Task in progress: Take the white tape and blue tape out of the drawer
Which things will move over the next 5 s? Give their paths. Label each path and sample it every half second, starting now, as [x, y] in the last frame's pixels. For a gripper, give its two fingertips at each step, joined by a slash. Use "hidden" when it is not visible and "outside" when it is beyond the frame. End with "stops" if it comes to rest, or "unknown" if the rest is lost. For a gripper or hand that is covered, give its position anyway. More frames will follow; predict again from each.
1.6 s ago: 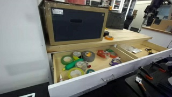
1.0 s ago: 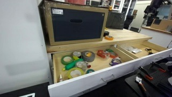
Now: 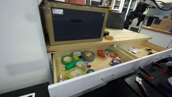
gripper: [137, 26]/[130, 25] [132, 31]/[125, 30] [129, 37]/[121, 36] [124, 45]/[116, 44] [122, 47]/[114, 47] [122, 51]/[114, 50] [121, 54]/[113, 52] [119, 55]/[111, 52] [113, 55]/[105, 53] [112, 57]/[107, 55] [109, 57]/[107, 57]

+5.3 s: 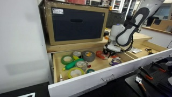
red dispenser with clear white tape: [102, 55] [106, 53] [114, 48] [121, 43] [122, 37] [119, 34] [117, 34] [115, 35] stops
gripper: [108, 58]/[106, 57] [113, 56]/[111, 55] [121, 50]/[119, 50] [128, 46]/[125, 46] [129, 40]/[127, 40] [125, 37]/[123, 36] [122, 36]/[120, 35] [119, 37]/[117, 37] [120, 36]/[115, 35] [120, 32]/[113, 32] [119, 35]/[112, 35]

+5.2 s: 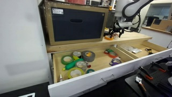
blue tape roll: [116, 62] [116, 62] [116, 62] [116, 62] [116, 62] [116, 62] [116, 62] [115, 61] [114, 58] [115, 54] [118, 48]
gripper: [119, 37]/[111, 38] [118, 44]/[110, 45] [117, 49]/[110, 51] [118, 54]/[111, 55] [118, 56]/[110, 57] [119, 60]/[110, 60] [115, 61]/[109, 61] [111, 60]/[110, 60] [109, 57]/[108, 57] [111, 53]/[110, 53] [117, 47]/[116, 47]

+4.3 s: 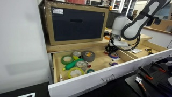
blue tape roll: [114, 56] [117, 50] [120, 45] [122, 40] [119, 37] [116, 35] [114, 35] [113, 34] [112, 34] stops
gripper: [110, 55]/[109, 55] [115, 49]/[114, 49] [118, 44]/[117, 44] [118, 39]/[117, 39] [115, 36]/[114, 36] [112, 34]/[111, 34] [111, 34]/[110, 34] [110, 34]/[109, 33] [109, 34]/[108, 34] stops

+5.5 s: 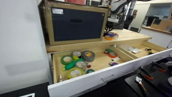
gripper: [107, 34]/[107, 34] [108, 34]/[107, 34] [107, 35]/[106, 35] [107, 35]/[106, 35] [107, 37]/[107, 37] [107, 37]/[107, 37] [107, 36]/[106, 37] [110, 31]/[106, 32] [113, 28]/[109, 29] [114, 30]/[110, 31] [116, 33]/[111, 34]

